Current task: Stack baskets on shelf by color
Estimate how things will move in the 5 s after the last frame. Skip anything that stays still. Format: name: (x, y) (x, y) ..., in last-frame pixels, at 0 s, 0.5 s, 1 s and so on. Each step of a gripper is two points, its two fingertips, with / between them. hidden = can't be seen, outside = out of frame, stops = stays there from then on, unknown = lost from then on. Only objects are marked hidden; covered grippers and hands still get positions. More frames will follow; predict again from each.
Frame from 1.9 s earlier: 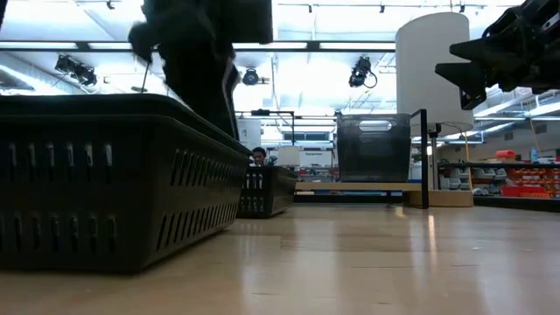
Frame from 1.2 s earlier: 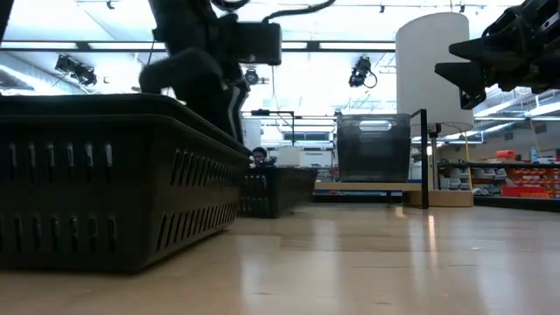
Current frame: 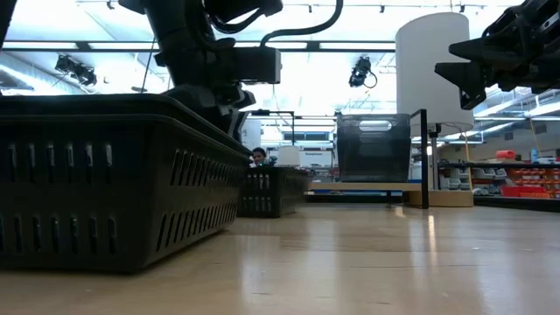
black slotted basket: (257, 192) (264, 146) (231, 61) (156, 40) (114, 67) (103, 113) (92, 159) (92, 159) (92, 156) (196, 119) (255, 128)
nested pair of black baskets: (105, 182) (105, 182) (105, 182) (105, 182) (105, 182) (106, 183) (107, 184) (107, 184) (100, 178) (198, 136) (256, 138)
robot's left gripper: (243, 179)/(241, 181) (266, 119)/(266, 119) outside outside outside (140, 2)/outside (96, 110)/(39, 50) (79, 180)/(34, 174) (81, 167)/(75, 165) (211, 110)/(210, 109) (275, 117)/(274, 117)

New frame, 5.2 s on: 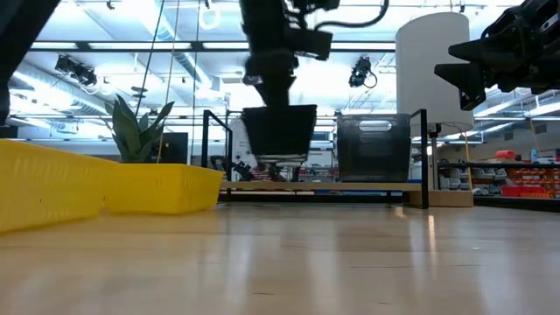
black slotted basket: (279, 131) (304, 151) (312, 157) (313, 161) stops
nested pair of black baskets: (279, 139) (305, 158) (313, 163) stops
yellow slotted basket: (160, 188) (160, 188) (160, 188) (160, 188) (160, 188) (160, 188) (160, 188) (160, 188) (171, 176) (198, 164) (227, 152)
robot's left gripper: (288, 129)/(288, 129) (314, 152)/(314, 152) (320, 155)/(320, 156) (328, 147)/(333, 151) (302, 116)/(303, 108) (227, 116)/(223, 113) (180, 145)/(175, 145) (152, 183)/(143, 186) (167, 180)/(167, 180) (250, 105)/(250, 105) (261, 119)/(261, 120)

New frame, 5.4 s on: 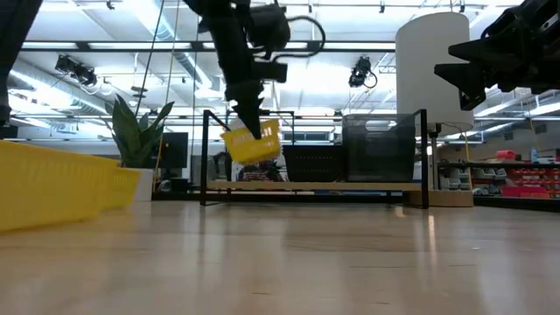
yellow slotted basket: (251, 143) (252, 154) (254, 165) stops
yellow slotted basket: (37, 186) (37, 186) (37, 186) (37, 186) (37, 186) (37, 186) (52, 139) (67, 92) (71, 92) (67, 123) (63, 151)
robot's left gripper: (261, 137)/(261, 137) (261, 159)/(261, 160) (259, 152)/(259, 156) (265, 109)/(266, 103) (127, 77)/(125, 63) outside outside outside (124, 70)/(124, 70) (69, 107)/(69, 107) (58, 153)/(58, 153)

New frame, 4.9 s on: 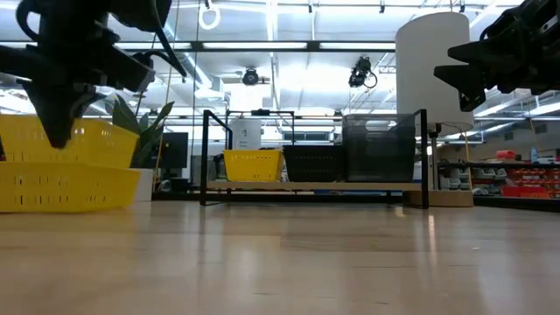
yellow slotted basket: (63, 147) (61, 168) (59, 180) (59, 180) (59, 180) (80, 167) (179, 114) (258, 109) (254, 125) (250, 138) (250, 139)
yellow slotted basket: (61, 186) (61, 186) (61, 186) (61, 186) (61, 186) (82, 173) (181, 120) (260, 113) (256, 129) (252, 142) (251, 144)
robot's left gripper: (59, 149)/(59, 149) (52, 152)/(40, 155) (61, 151)/(45, 156) (88, 153)/(78, 158) (59, 182)/(47, 188) (61, 190)/(55, 193) (219, 91)/(219, 91) (272, 105)/(272, 105) (266, 129)/(266, 129) stops

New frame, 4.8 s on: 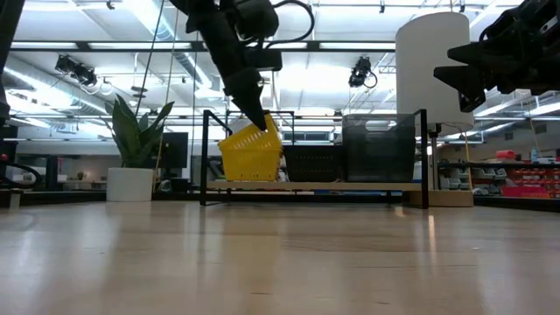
yellow slotted basket: (251, 165) (249, 165) (248, 165) (246, 165) (244, 164) (243, 164) (243, 164) (242, 164) (241, 164) stops
yellow slotted basket: (250, 139) (248, 139) (240, 132) (243, 136) (244, 140) (243, 140) (242, 139) (239, 129) (235, 131) (235, 148) (236, 156)
yellow slotted basket: (252, 144) (250, 144) (242, 136) (245, 140) (246, 145) (245, 145) (244, 144) (240, 134) (236, 135) (236, 152) (236, 160)
robot's left gripper: (265, 127)/(267, 128) (261, 136)/(261, 136) (252, 127)/(252, 127) (251, 127)/(253, 127) (259, 122)/(263, 121) (255, 123)/(258, 122) (247, 142)/(248, 143) (240, 131)/(240, 132) (234, 125)/(234, 125) (233, 146)/(233, 147) (248, 134)/(249, 135)

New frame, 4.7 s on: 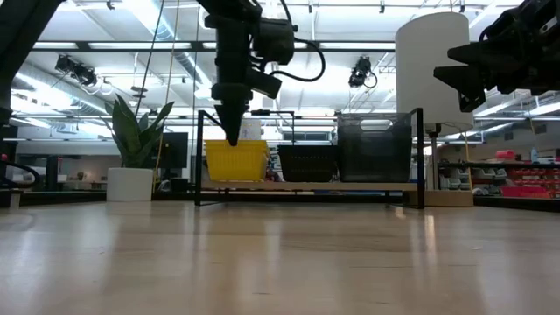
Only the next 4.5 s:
robot's left gripper: (236, 145)/(235, 146) (269, 117)/(271, 116) (270, 96)/(271, 94) (229, 75)/(229, 71) (187, 80)/(183, 74) (157, 76)/(149, 68) (152, 82)/(145, 69) stops

